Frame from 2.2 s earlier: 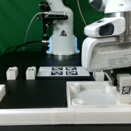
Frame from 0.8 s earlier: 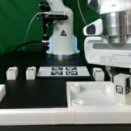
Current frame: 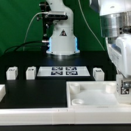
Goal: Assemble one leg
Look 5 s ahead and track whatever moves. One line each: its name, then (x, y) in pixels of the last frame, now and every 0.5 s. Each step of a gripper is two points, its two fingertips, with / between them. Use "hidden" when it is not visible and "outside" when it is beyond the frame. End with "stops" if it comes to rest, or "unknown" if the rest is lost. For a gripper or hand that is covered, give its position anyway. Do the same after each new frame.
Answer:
gripper: (123, 83)/(126, 87) (116, 82)/outside (113, 84)/outside (111, 86)/outside (115, 86)/outside (118, 85)/(130, 84) (118, 84)/(130, 86) (121, 83)/(128, 86) (126, 83)/(127, 87) (122, 82)/outside (116, 83)/outside

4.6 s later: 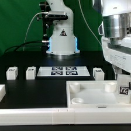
gripper: (120, 82)/outside (115, 83)/outside (111, 85)/outside (116, 85)/outside (117, 85)/(130, 85) (118, 84)/(129, 86) (120, 83)/(126, 87) (123, 83)/(124, 87) (118, 81)/(130, 89) (112, 83)/outside (108, 85)/outside

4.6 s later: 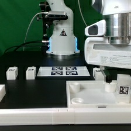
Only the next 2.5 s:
white table leg with tags: (124, 89) (122, 89) (121, 89) (121, 89) (115, 89) (105, 88)
white square tabletop: (99, 95) (98, 95) (97, 94) (97, 94) (93, 93) (87, 91)
gripper: (110, 83)/outside (108, 85)/outside (110, 85)/(130, 85) (114, 85)/(126, 85) (110, 84)/(123, 86) (101, 83)/(111, 86)

